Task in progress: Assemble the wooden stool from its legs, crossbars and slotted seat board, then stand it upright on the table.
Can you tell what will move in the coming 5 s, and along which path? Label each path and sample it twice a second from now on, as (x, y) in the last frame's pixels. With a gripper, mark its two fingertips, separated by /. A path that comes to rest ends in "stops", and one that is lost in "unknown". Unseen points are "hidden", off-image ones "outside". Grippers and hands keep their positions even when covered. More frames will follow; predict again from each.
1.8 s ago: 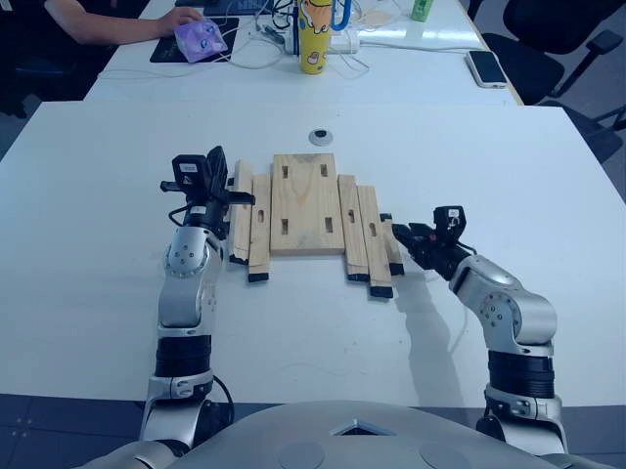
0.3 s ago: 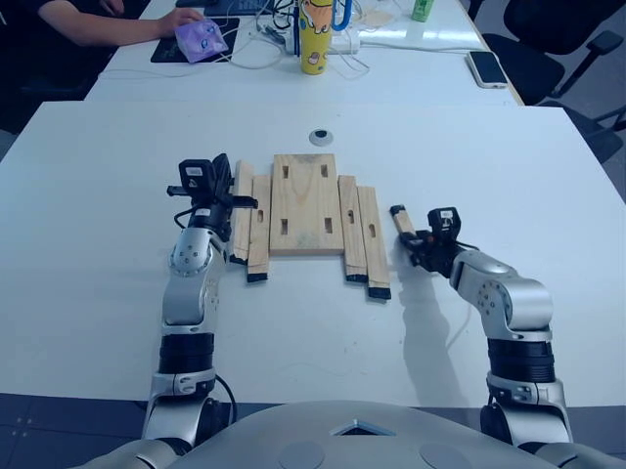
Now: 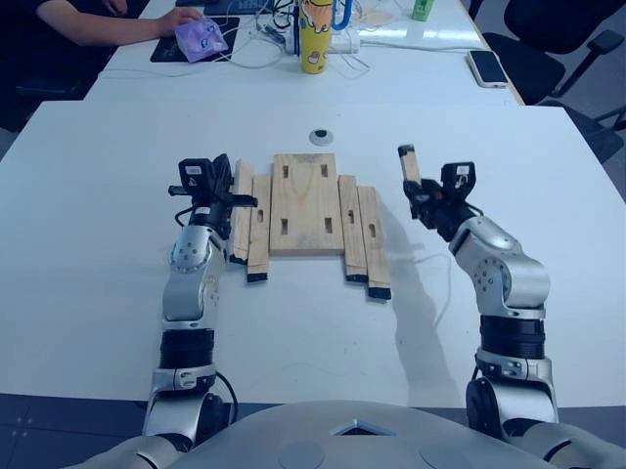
short wooden crossbar: (412, 178) (399, 174) (355, 162) (343, 166) (331, 171) (311, 177) (256, 191) (242, 193) (239, 194) (240, 196) (243, 196)
left gripper: (221, 154)/(226, 153) (245, 158)/(255, 157) (290, 151)/(293, 151) (295, 148)/(302, 149) (301, 144)/(311, 147) (292, 144)/(305, 148) (226, 158)/(239, 160) (210, 162)/(223, 163) (208, 164)/(220, 165) (211, 164)/(223, 166) (212, 154)/(230, 157)
right gripper: (404, 182)/(423, 180) (391, 177)/(409, 175) (347, 169)/(365, 161) (337, 175)/(353, 166) (327, 182)/(342, 170) (320, 188)/(336, 174) (327, 197)/(356, 177) (327, 196)/(360, 178) (324, 194)/(359, 178) (321, 195)/(357, 178) (318, 196)/(354, 180)

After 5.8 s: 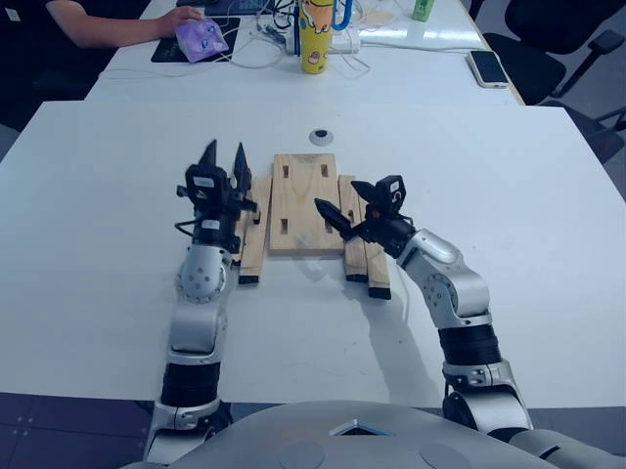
short wooden crossbar: (248, 196) (250, 196) (251, 196) (251, 197) (249, 197) (250, 196) (252, 195) (253, 194) (253, 194) (253, 187) (251, 168)
long wooden leg: (255, 230) (255, 230) (255, 230) (255, 229) (255, 229) (256, 228) (256, 227) (256, 227) (256, 227) (257, 219) (258, 199)
left gripper: (215, 139)/(241, 142) (221, 57)/(238, 57) (252, 79)/(260, 77) (267, 122)/(274, 121) (248, 91)/(256, 90) (238, 80)/(253, 81) (229, 68)/(250, 72) (223, 71)/(250, 77) (233, 135)/(260, 138) (240, 163)/(264, 165) (242, 139)/(258, 141)

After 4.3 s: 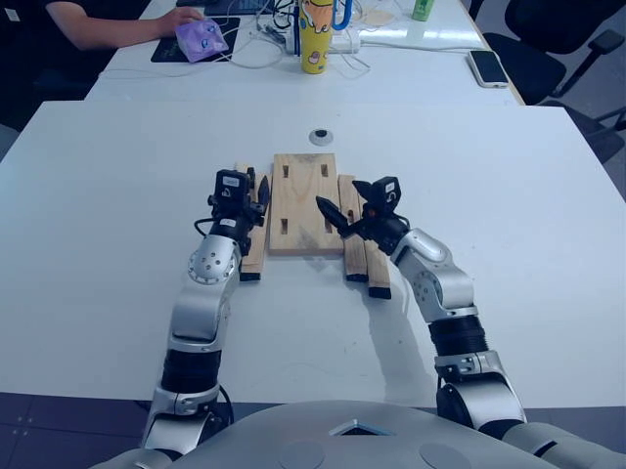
short wooden crossbar: (253, 194) (252, 175) (250, 156) (271, 109) (289, 102) (314, 124) (319, 131) (318, 130) (352, 142) (373, 124) (359, 130)
long wooden leg: (256, 227) (258, 207) (259, 188) (302, 147) (331, 144) (356, 170) (359, 180) (359, 179) (394, 184) (421, 157) (410, 152)
left gripper: (239, 173)/(266, 175) (241, 149)/(260, 151) (244, 124)/(254, 127) (244, 64)/(258, 65) (252, 50)/(268, 52) (278, 67)/(295, 72) (285, 76)/(303, 82) (288, 75)/(298, 74) (267, 154)/(278, 163) (304, 223)/(310, 245) (315, 235)/(319, 260)
right gripper: (316, 196)/(351, 182) (314, 199)/(350, 183) (312, 201)/(348, 185) (360, 152)/(372, 144) (377, 128)/(394, 117) (372, 128)/(395, 117) (378, 127)/(396, 122) (381, 126)/(395, 124) (417, 137)/(428, 135) (440, 108)/(447, 111) (422, 111)/(426, 108)

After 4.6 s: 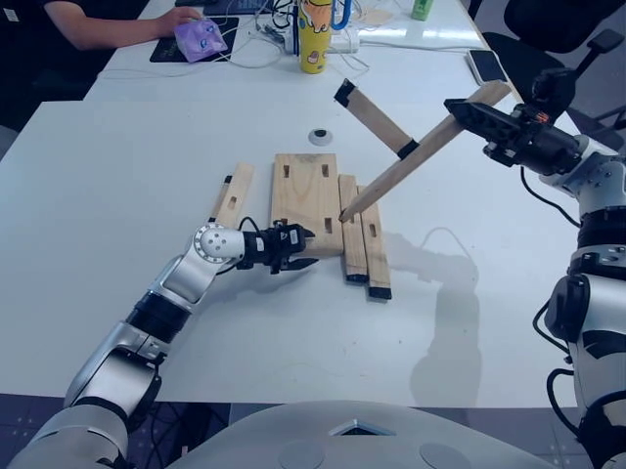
short wooden crossbar: (376, 119) (355, 132) (334, 146) (317, 158) (317, 167) (318, 167) (319, 168) (318, 171) (310, 182) (301, 189) (307, 182)
long wooden leg: (425, 149) (406, 152) (386, 155) (371, 159) (372, 168) (373, 168) (375, 168) (374, 170) (366, 174) (354, 182) (361, 174)
left gripper: (315, 235)/(319, 260) (315, 235)/(319, 260) (314, 235)/(318, 259) (314, 236)/(318, 259) (314, 236)/(318, 260) (315, 236)/(319, 260) (316, 236)/(320, 259) (316, 235)/(321, 259) (315, 235)/(322, 259) (313, 234)/(321, 257) (318, 227)/(329, 248)
right gripper: (444, 101)/(450, 105) (417, 114)/(420, 109) (390, 127)/(391, 114) (368, 141)/(367, 121) (371, 155)/(368, 132) (372, 157)/(370, 134) (374, 158)/(370, 136) (372, 161)/(369, 138) (360, 170)/(356, 145) (341, 176)/(343, 149) (350, 207)/(358, 182)

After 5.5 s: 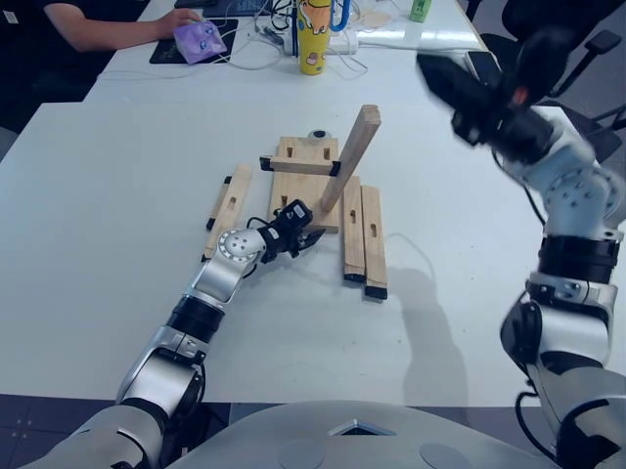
long wooden leg: (352, 228) (352, 228) (352, 228) (352, 228) (352, 228) (352, 228) (352, 228) (351, 228) (350, 228) (356, 225) (402, 114)
long wooden leg: (374, 241) (372, 241) (371, 241) (371, 241) (376, 239) (383, 236) stops
right gripper: (420, 64)/(418, 55) (421, 87)/(424, 80) (422, 110)/(431, 105) (385, 196)/(389, 191) (373, 232)/(376, 226) (373, 246)/(378, 239) (354, 240)/(361, 234) (341, 249)/(348, 243) (334, 253)/(345, 246) (344, 246)/(364, 238) (378, 148)/(405, 152)

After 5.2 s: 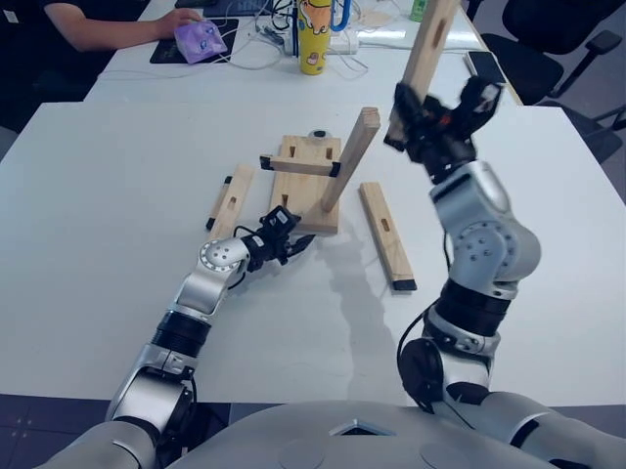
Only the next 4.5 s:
slotted wooden seat board: (304, 184) (304, 184) (304, 184) (304, 184) (304, 184) (304, 184) (304, 184) (307, 183) (313, 183) (312, 194)
short wooden crossbar: (299, 166) (299, 166) (299, 166) (299, 166) (299, 166) (299, 166) (299, 166) (301, 165) (314, 166) (326, 179)
long wooden leg: (351, 158) (351, 158) (351, 158) (351, 158) (351, 158) (351, 158) (351, 158) (353, 158) (365, 156) (376, 158)
long wooden leg: (430, 41) (396, 123) (361, 204) (344, 230) (332, 241) (306, 235) (270, 219) (240, 191) (238, 194) (239, 200)
left gripper: (300, 218)/(315, 234) (302, 213)/(314, 234) (303, 209)/(312, 234) (305, 205)/(314, 226) (306, 202)/(316, 217) (285, 192)/(296, 204) (249, 179)/(260, 190) (222, 155)/(232, 164) (221, 159)/(230, 167) (222, 165)/(231, 174)
right gripper: (398, 84)/(426, 97) (387, 176)/(407, 171) (375, 268)/(387, 245) (366, 290)/(374, 263) (357, 295)/(362, 268) (353, 277)/(359, 252) (352, 244)/(362, 224) (319, 198)/(350, 196) (334, 185)/(362, 184) (343, 194)/(367, 190)

